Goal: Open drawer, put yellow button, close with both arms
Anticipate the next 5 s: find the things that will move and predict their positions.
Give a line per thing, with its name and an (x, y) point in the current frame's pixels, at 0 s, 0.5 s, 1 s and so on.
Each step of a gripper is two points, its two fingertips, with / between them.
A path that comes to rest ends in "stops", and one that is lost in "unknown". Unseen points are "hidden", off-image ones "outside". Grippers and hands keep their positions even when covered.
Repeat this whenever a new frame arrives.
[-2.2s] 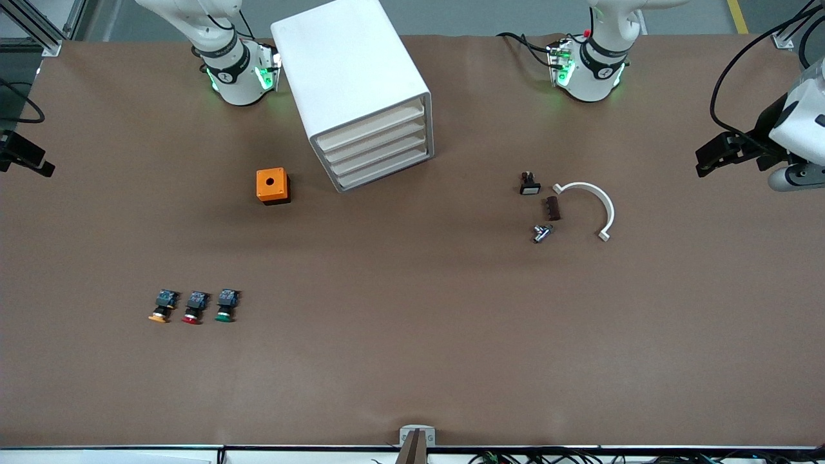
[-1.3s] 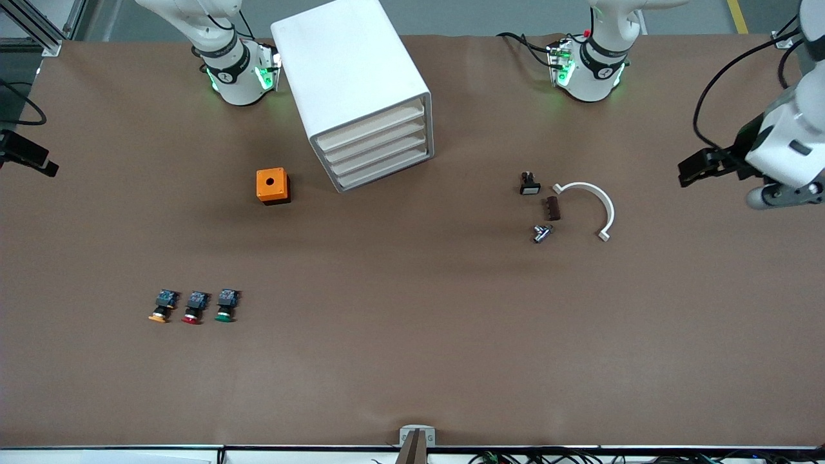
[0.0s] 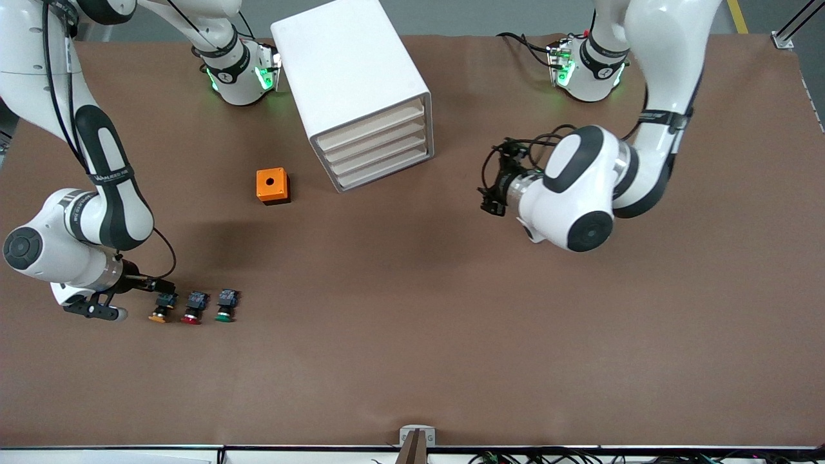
yellow push button: (162, 305) (164, 308) (165, 310) (164, 293) (164, 271) (216, 239) (288, 208) (363, 181) (378, 182) (390, 183) (391, 183)
white drawer: (353, 81) (353, 81) (353, 81) (359, 95) (366, 113) (376, 138) (383, 153) stops
robot's left gripper: (485, 188)/(499, 150) (433, 170)/(432, 137) (403, 146)/(398, 126) (391, 128)/(388, 117) (393, 135)/(391, 131) (416, 186)/(415, 182) (417, 195)/(415, 182) (453, 223)/(446, 194) (479, 238)/(482, 201) (498, 251)/(516, 216) (481, 266)/(508, 239)
robot's right gripper: (138, 284)/(169, 290) (149, 290)/(176, 295) (162, 298)/(175, 301) (156, 289)/(170, 292) (165, 253)/(180, 260) (222, 219)/(234, 232) (310, 187)/(317, 204) (379, 166)/(384, 183) (401, 170)/(405, 186) (383, 170)/(391, 208) (268, 188)/(296, 218)

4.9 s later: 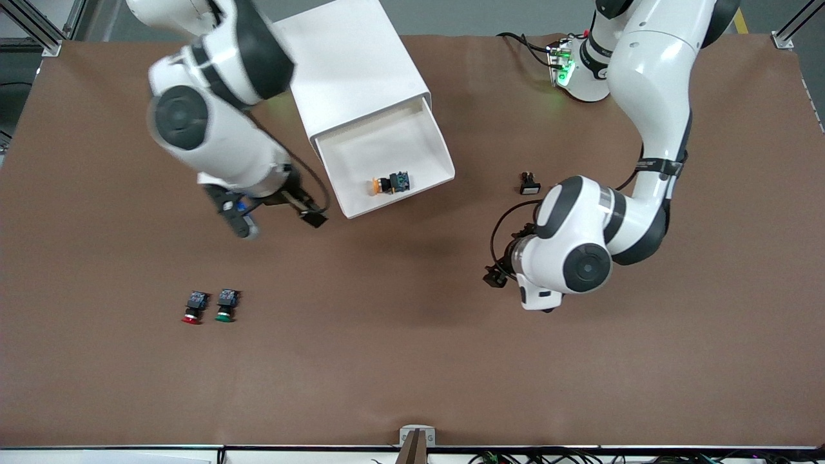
yellow push button: (391, 183) (391, 183) (392, 183) (380, 160) (373, 145) (369, 134) (366, 125) stops
white drawer: (383, 153) (383, 153) (383, 153) (372, 128) (364, 109) (358, 94) (353, 81) stops
robot's left gripper: (489, 267)/(513, 237) (449, 251)/(482, 234) (409, 220)/(444, 205) (383, 181)/(417, 166) (367, 149)/(400, 136) (367, 147)/(399, 133) (411, 206)/(444, 187) (495, 244)/(534, 222) (597, 229)/(643, 213) (661, 190)/(718, 183) (684, 162)/(744, 159)
robot's right gripper: (294, 184)/(320, 216) (168, 199)/(207, 217) (68, 202)/(112, 212) (59, 198)/(104, 205) (49, 189)/(95, 196) stops

